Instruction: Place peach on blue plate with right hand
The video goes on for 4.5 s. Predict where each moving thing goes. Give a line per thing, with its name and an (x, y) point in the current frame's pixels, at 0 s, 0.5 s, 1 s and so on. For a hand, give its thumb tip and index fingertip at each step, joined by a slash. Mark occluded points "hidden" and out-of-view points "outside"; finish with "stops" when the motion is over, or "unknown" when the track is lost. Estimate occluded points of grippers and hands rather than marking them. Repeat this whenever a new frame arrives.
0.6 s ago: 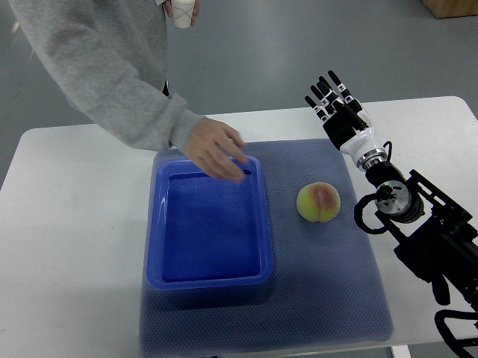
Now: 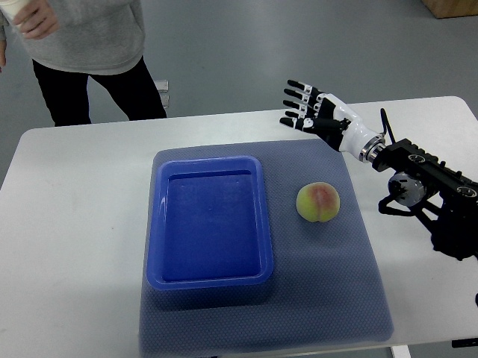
yellow-red peach: (318, 202) (318, 202) (318, 200) (319, 196) (319, 192) (282, 130) (197, 189) (220, 197) stops
black and white robot hand: (282, 120)/(289, 82) (313, 169)/(293, 130) (330, 200)/(296, 162) (324, 203)/(297, 171) (318, 207)/(297, 180) (282, 149)/(256, 118) (196, 205)/(174, 178) (213, 214)/(182, 169) (289, 163)/(264, 124) (364, 112)/(346, 80)

